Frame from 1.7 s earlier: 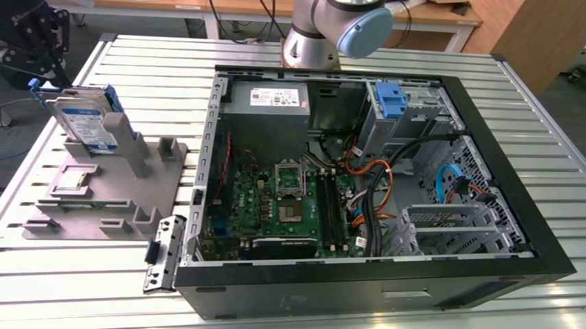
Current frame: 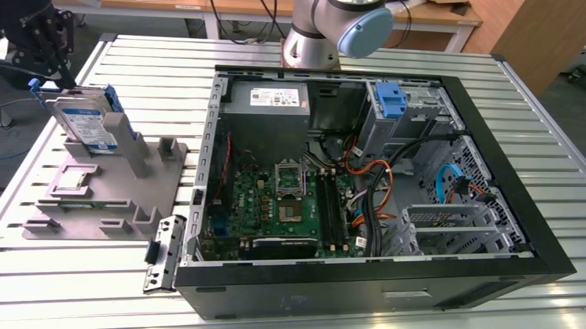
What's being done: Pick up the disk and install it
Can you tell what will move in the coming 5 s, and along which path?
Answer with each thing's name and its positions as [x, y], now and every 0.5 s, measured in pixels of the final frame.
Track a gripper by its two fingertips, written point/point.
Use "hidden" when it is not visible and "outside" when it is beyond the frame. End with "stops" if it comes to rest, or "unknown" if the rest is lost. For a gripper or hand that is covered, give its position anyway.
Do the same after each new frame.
black robot gripper: [67, 89]/[69, 86] [67, 89]/[69, 86] [68, 89]/[70, 86] [68, 89]/[70, 86] [68, 90]/[71, 85] [63, 93]/[74, 81] [60, 96]/[76, 78] [59, 98]/[78, 75] [59, 99]/[78, 76] stops

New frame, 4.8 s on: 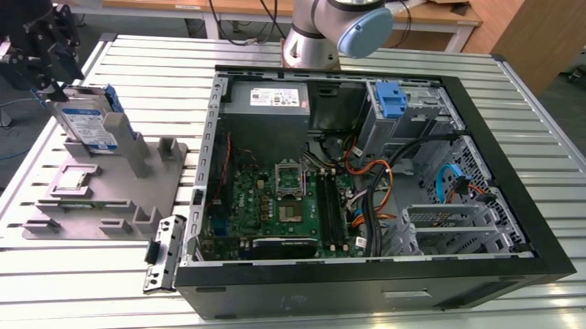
black robot gripper: [60, 101]/[78, 78] [63, 104]/[79, 80] [65, 106]/[81, 82] [67, 107]/[82, 84] [68, 108]/[82, 85] stops

